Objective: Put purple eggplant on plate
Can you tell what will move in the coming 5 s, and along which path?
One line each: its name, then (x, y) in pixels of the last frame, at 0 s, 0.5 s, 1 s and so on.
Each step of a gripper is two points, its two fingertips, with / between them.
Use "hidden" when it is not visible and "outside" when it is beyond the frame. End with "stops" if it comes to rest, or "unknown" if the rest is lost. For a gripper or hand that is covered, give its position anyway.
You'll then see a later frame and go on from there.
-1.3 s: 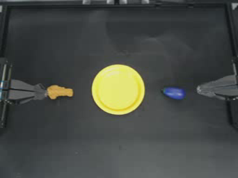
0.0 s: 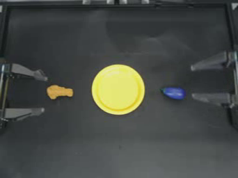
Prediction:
purple eggplant: (174, 93) (174, 93) (174, 93) (174, 93) (174, 93) (174, 93) (165, 88) (155, 83) (136, 86) (120, 89) (118, 89)
left gripper: (47, 79)/(44, 110) (49, 79)/(46, 109) (50, 79)/(47, 109) (50, 79)/(48, 109) (51, 79)/(48, 108) (51, 78)/(48, 107) (51, 78)/(49, 108) (52, 78)/(50, 108) (53, 79)/(51, 108) stops
right gripper: (192, 68)/(193, 96) (187, 67)/(187, 93) (182, 67)/(182, 91) (179, 74)/(177, 96) (176, 80)/(173, 101) (175, 85)/(172, 100) (168, 81)/(165, 94) (158, 77)/(157, 89) (139, 80)/(138, 92) (122, 83)/(122, 95) (120, 83)/(120, 95)

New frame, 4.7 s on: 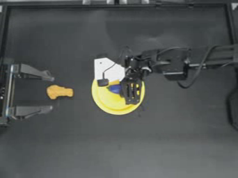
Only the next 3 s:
right gripper: (121, 83)/(120, 95) (120, 84)/(119, 95) (119, 80)/(119, 99) (121, 73)/(121, 94) (127, 68)/(127, 90) (140, 72)/(141, 95) (156, 72)/(157, 96)

